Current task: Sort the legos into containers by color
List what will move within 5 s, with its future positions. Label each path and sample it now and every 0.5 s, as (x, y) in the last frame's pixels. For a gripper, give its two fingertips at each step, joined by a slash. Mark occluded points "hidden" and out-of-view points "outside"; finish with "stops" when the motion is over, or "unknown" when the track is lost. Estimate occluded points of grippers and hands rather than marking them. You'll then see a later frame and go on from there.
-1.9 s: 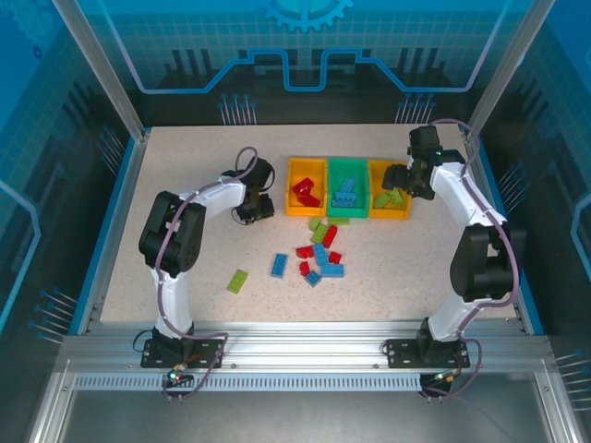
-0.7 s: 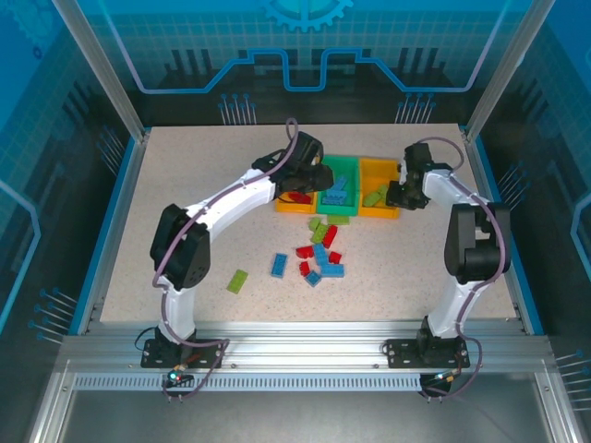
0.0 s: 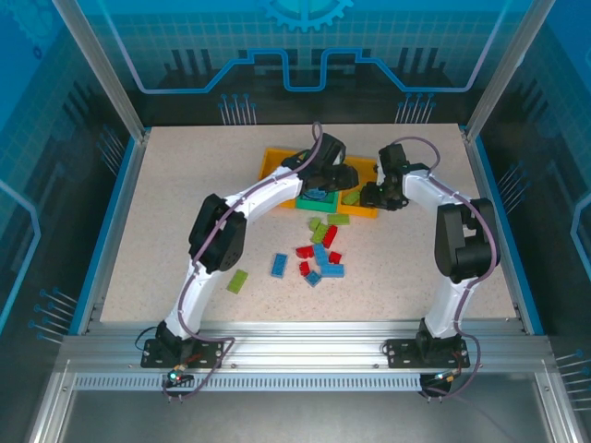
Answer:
long red brick: (330, 236) (330, 236) (330, 236) (330, 236) (334, 237) (331, 219) (299, 179) (287, 176) (284, 178) (281, 175) hidden
robot's left gripper: (345, 184)/(354, 182) (349, 184)/(365, 179) (340, 184)/(366, 175) (286, 204)/(313, 194) (244, 217)/(271, 204) (224, 229)/(251, 215) (215, 252)/(244, 238) (238, 263)/(269, 258) (263, 264)/(290, 267) (270, 269)/(283, 271) (277, 226)/(287, 226)
robot's right gripper: (365, 203)/(378, 205) (368, 204)/(389, 208) (357, 220)/(380, 225) (329, 230)/(352, 233) (328, 235)/(342, 236) (332, 226)/(338, 227) (292, 166)/(298, 167) (282, 171)/(292, 175) (281, 175)/(302, 182) (341, 182)/(364, 192) (362, 227)/(386, 236)

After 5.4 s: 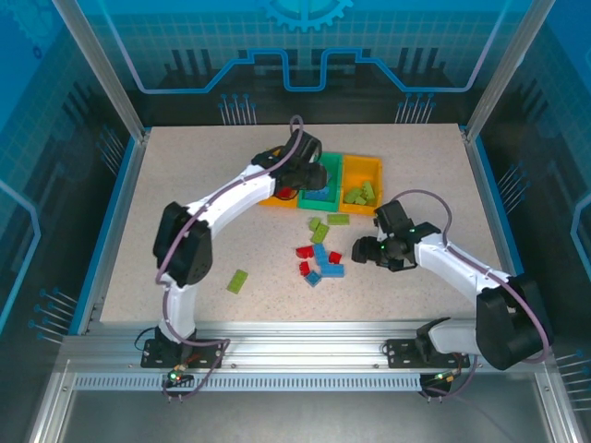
long blue brick: (320, 254) (320, 254) (320, 254) (320, 254) (321, 255) hidden hidden hidden hidden (319, 186) (321, 187)
robot's left gripper: (310, 179)/(320, 180) (318, 177)/(331, 177) (299, 188)/(329, 187) (250, 209)/(280, 201) (234, 229)/(264, 219) (232, 232)/(261, 222) (229, 236)/(259, 225) (225, 244)/(255, 233) (221, 260)/(253, 251) (217, 292)/(249, 284) (221, 290)/(250, 286)
robot's right gripper: (358, 256)/(380, 260) (345, 261)/(367, 267) (326, 252)/(349, 256) (319, 251)/(337, 246) (314, 260)/(332, 252) (316, 262)/(329, 256) (318, 259)/(326, 256) (324, 215)/(331, 214) (315, 188)/(322, 188) (307, 185)/(331, 187) (321, 170)/(346, 175)

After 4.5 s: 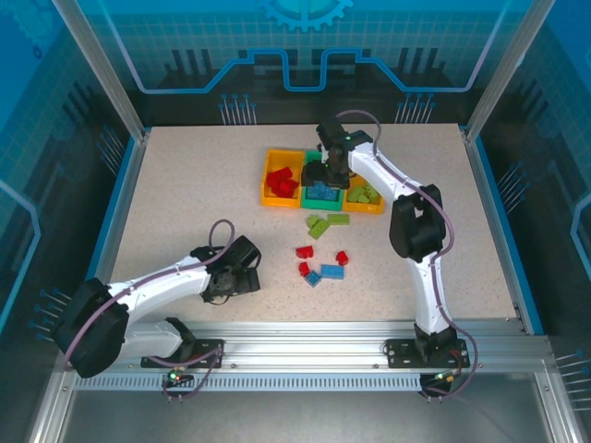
long green brick: hidden hidden hidden hidden hidden (337, 190) (368, 174) (364, 178) (360, 182) (356, 185) hidden
robot's left gripper: (217, 292)/(249, 285) (221, 290)/(250, 286) (227, 286)/(251, 285) (238, 283)/(249, 283) (282, 222)/(292, 222) (332, 198)/(340, 198) (361, 181)/(371, 182) (350, 180)/(377, 181) (294, 193)/(322, 187) (255, 212)/(282, 203) (234, 234)/(263, 224)
robot's right gripper: (307, 185)/(331, 187) (322, 170)/(347, 175) (362, 184)/(386, 193) (375, 192)/(399, 201) (384, 206)/(407, 216) (385, 205)/(399, 210) (383, 206)/(396, 212) (363, 211)/(384, 217) (335, 250)/(357, 248) (338, 260)/(352, 257) (325, 228)/(333, 227)

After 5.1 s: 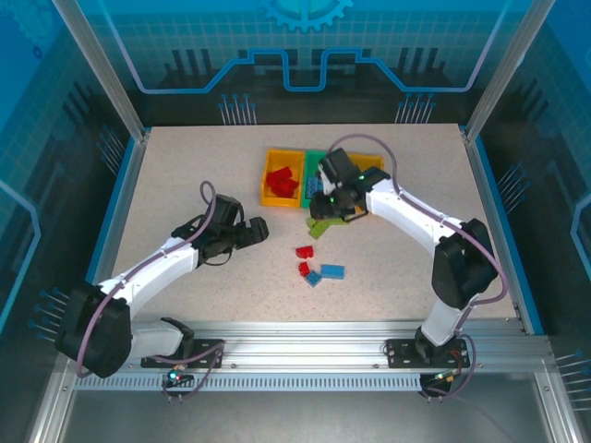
small red brick: (304, 269) (304, 269) (304, 269) (304, 269) (304, 268) (304, 268) hidden hidden hidden (285, 167) hidden
robot's left gripper: (232, 240)/(261, 230) (232, 256)/(262, 247) (259, 270)/(290, 265) (283, 277)/(311, 269) (299, 272)/(313, 267) (296, 262)/(303, 259) (280, 176)/(286, 173) (280, 174)/(292, 169) (261, 177)/(288, 165) (233, 197)/(261, 183) (221, 228)/(249, 214)
robot's right gripper: (315, 213)/(324, 213) (283, 168)/(291, 171) (277, 166)/(298, 174) (298, 168)/(322, 175) (342, 192)/(367, 200) (360, 220)/(386, 228) (333, 247)/(361, 248) (301, 248)/(329, 245) (292, 257)/(319, 252) (298, 259)/(315, 254) (285, 229)/(298, 225)

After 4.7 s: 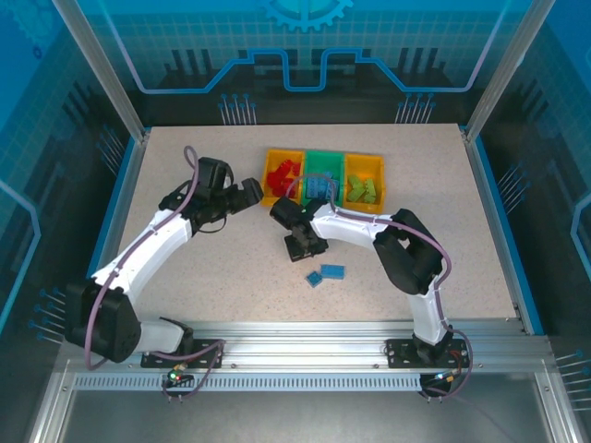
small blue brick: (314, 279) (314, 279) (314, 279) (314, 279) hidden hidden hidden hidden (323, 183) stops
long blue brick: (332, 271) (332, 271) (332, 271) (332, 271) (332, 271) (332, 271) (332, 271) (332, 271) (332, 271) (329, 237) (324, 194)
robot's left gripper: (227, 206)/(256, 192) (217, 247)/(246, 232) (249, 269)/(280, 268) (290, 271)/(317, 287) (307, 273)/(325, 292) (314, 269)/(320, 276) (315, 180)/(324, 184) (323, 168)/(333, 169) (312, 167)/(339, 165) (283, 172)/(314, 167) (252, 224)/(283, 219)
robot's right gripper: (298, 255)/(312, 251) (283, 188)/(296, 187) (278, 177)/(293, 179) (272, 176)/(297, 181) (333, 169)/(360, 178) (371, 214)/(399, 225) (354, 258)/(383, 266) (319, 269)/(350, 272) (319, 271)/(343, 272) (316, 249)/(334, 250) (321, 184)/(336, 190)

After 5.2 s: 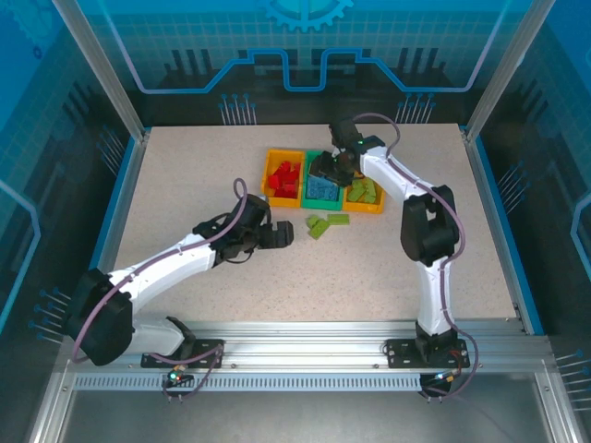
robot's left gripper: (255, 234)/(286, 232) (271, 239)/(302, 240) (306, 214)/(328, 221) (303, 217)/(318, 223) (308, 219)/(314, 222) (322, 188)/(329, 191) (359, 177)/(367, 179) (339, 181)/(367, 186) (253, 201)/(284, 196) (216, 228)/(247, 219) (212, 239)/(243, 230)
robot's right gripper: (315, 174)/(330, 181) (311, 158)/(333, 169) (318, 161)/(344, 173) (370, 184)/(396, 198) (390, 198)/(416, 214) (389, 225)/(415, 241) (368, 245)/(396, 256) (350, 243)/(378, 253) (310, 221)/(337, 232) (307, 228)/(332, 237) (303, 233)/(327, 240)

